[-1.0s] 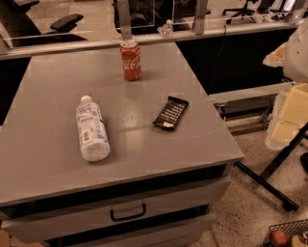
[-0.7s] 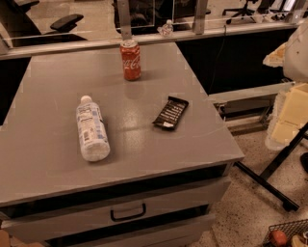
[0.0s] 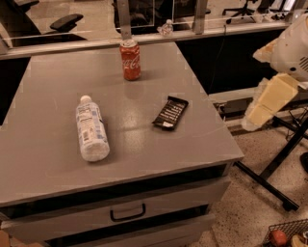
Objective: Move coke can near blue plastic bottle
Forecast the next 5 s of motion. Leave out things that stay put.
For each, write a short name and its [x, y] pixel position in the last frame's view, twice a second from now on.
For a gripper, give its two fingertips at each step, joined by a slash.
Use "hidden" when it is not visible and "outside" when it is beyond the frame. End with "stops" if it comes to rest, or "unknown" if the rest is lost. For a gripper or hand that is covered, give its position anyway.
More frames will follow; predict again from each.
robot gripper: [246, 126]/[255, 55] [225, 108]/[244, 47] [210, 96]/[236, 39] [205, 96]/[230, 41] [189, 93]/[216, 44] [169, 89]/[199, 45] [151, 84]/[181, 45] [135, 80]/[166, 45] [125, 78]/[155, 44] [119, 71]/[147, 42] [119, 61]/[136, 42]

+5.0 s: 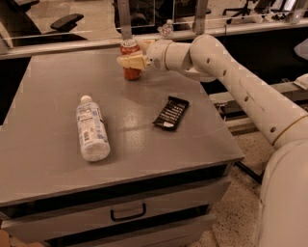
red coke can: [131, 60] [137, 59] [144, 56] [149, 58] [150, 67] [144, 70] [134, 77] [124, 88] [118, 97] [117, 95] [116, 94]
robot gripper: [119, 61]/[136, 42] [126, 58]/[136, 46] [134, 57]/[143, 43] [140, 59]/[148, 43] [141, 69]/[148, 52] [136, 73]/[143, 55] [125, 80]/[132, 62] [115, 91]/[122, 73] [108, 100]/[115, 82] [106, 100]/[114, 80] [108, 107]/[116, 70]

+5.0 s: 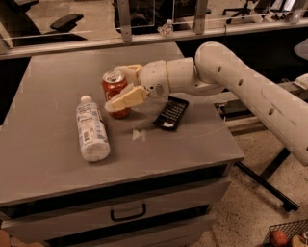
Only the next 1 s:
robot gripper: [108, 107]/[116, 70] [116, 112]/[131, 65] [124, 112]/[155, 64]

